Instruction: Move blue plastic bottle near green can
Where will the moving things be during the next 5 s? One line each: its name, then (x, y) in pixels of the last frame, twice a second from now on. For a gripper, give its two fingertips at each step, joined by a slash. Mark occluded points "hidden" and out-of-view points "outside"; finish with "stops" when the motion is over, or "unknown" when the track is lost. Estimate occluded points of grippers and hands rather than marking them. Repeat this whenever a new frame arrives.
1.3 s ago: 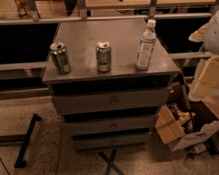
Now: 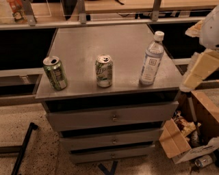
clear plastic bottle with blue label: (152, 60) (152, 60) (152, 60) (152, 60) (152, 60) (152, 60) (150, 61) (149, 61) (144, 56) (134, 45) (121, 40)
robot gripper: (185, 89)/(187, 33) (170, 73)/(175, 27) (161, 67)/(168, 27) (156, 66)/(162, 30) (152, 65)/(156, 38) (150, 63)/(154, 45) (148, 62)/(152, 48) (147, 62)/(150, 48) (142, 58)/(145, 43) (132, 48)/(135, 33) (119, 43)/(123, 29)

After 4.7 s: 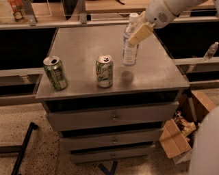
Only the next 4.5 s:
clear plastic bottle with blue label: (131, 41) (117, 39) (105, 40) (96, 41) (90, 43) (86, 46) (81, 49) (80, 50) (79, 51) (78, 52)
robot gripper: (129, 44)/(132, 30) (115, 42)/(118, 29) (103, 43)/(106, 29) (94, 44)/(97, 30) (88, 46)/(91, 32) (84, 48)/(87, 34) (79, 50)/(82, 36) (78, 51)/(81, 37) (77, 52)/(79, 38) (76, 53)/(79, 39)

